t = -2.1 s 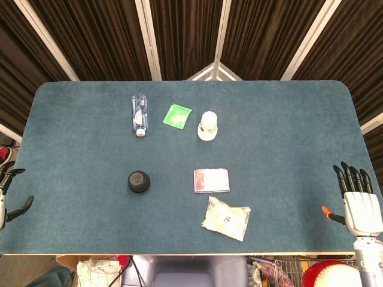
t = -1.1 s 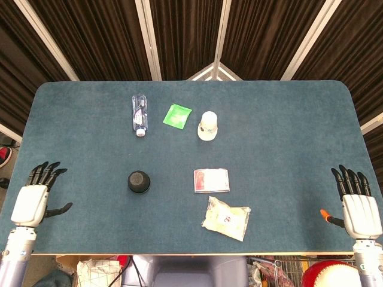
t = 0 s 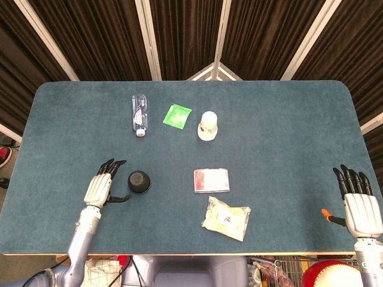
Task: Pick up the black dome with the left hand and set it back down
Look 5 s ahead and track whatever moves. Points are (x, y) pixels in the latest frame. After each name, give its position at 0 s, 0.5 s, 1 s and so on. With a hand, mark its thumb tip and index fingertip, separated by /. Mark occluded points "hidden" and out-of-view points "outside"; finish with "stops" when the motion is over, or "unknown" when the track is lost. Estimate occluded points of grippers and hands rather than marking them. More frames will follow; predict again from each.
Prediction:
black dome dice cup: (139, 181) (139, 181) (139, 181) (139, 181) (139, 182) (142, 179) (139, 177) (137, 180) (144, 191) (146, 200) (129, 179)
black round dice tray: (139, 183) (139, 183) (139, 183) (139, 183) (139, 184) (144, 179) (139, 176) (137, 179) (145, 191) (149, 201) (130, 179)
left robot hand: (130, 196)/(126, 161) (136, 197)/(133, 164) (142, 197)/(138, 164) (143, 197)/(139, 164) (143, 196)/(138, 170) (146, 193)/(145, 167) (140, 189)/(141, 162) (138, 191)/(141, 166) (146, 206)/(144, 176) (147, 217)/(145, 186) (128, 194)/(131, 161)
right robot hand: (322, 209)/(333, 168) (322, 209)/(333, 168) (320, 210)/(332, 169) (321, 210)/(332, 169) (320, 212)/(331, 170) (318, 210)/(329, 170) (317, 212)/(326, 170) (315, 212)/(324, 171) stops

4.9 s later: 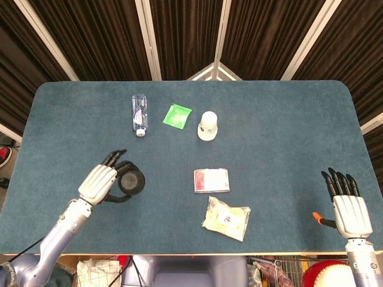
black dome dice cup: (131, 182) (120, 174) (107, 182) (111, 179) (115, 183) (117, 189) (113, 180) (120, 172) (127, 176) (131, 180) (136, 181)
black round dice tray: (132, 182) (122, 173) (111, 182) (113, 178) (116, 180) (120, 190) (116, 180) (121, 173) (128, 178) (133, 182) (137, 183)
left robot hand: (130, 196)/(132, 163) (120, 190)/(125, 156) (114, 198)/(115, 166) (113, 191)/(114, 162) (115, 195)/(123, 168) (122, 206)/(127, 175) (117, 194)/(117, 166) (123, 185)/(119, 158) (129, 190)/(127, 164) (132, 193)/(131, 166) (131, 191)/(135, 166)

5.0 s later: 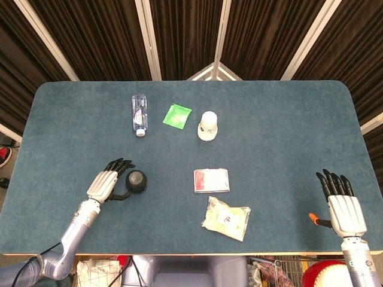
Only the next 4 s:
black dome dice cup: (136, 181) (135, 181) (135, 181) (135, 181) (136, 181) (145, 181) (163, 182) (168, 182) (168, 182)
left robot hand: (131, 191)/(135, 166) (132, 194)/(135, 164) (136, 194)/(139, 164) (137, 192)/(140, 163) (138, 191)/(141, 163) (147, 191)/(150, 162) (162, 197)/(167, 166) (160, 200)/(166, 167) (100, 200)/(98, 170)

